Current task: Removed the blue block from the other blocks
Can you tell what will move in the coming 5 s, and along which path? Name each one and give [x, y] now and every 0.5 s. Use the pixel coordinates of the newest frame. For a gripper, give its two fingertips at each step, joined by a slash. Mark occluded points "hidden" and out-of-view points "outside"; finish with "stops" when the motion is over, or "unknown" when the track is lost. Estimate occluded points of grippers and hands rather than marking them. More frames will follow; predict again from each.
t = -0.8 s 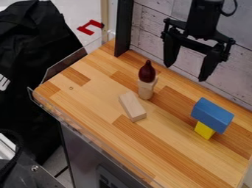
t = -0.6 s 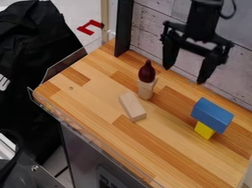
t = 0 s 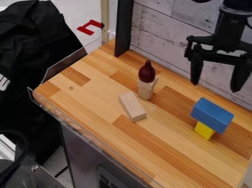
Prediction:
blue rectangular block: [212, 115] [212, 115] [212, 115] [212, 115] [214, 116] [211, 112] [187, 100] [163, 89] [149, 87] [141, 89] [138, 93]
black robot gripper: [195, 84]/[234, 91] [211, 100]/[241, 95] [214, 112]/[238, 102] [206, 118]/[227, 107] [206, 123]/[222, 113] [203, 119]/[220, 109] [177, 107]/[196, 98] [150, 95]/[172, 88] [136, 94]/[159, 88] [129, 95]/[151, 90] [126, 99]/[148, 94]

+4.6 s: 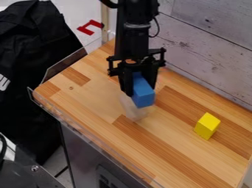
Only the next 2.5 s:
blue rectangular block: [139, 89] [137, 94] [135, 100] [133, 104] stops
black robot gripper: [128, 95]/[150, 90] [126, 100]/[148, 95] [124, 105]/[145, 100] [122, 109]/[144, 103] [120, 108]/[143, 102] [118, 99]/[147, 92]

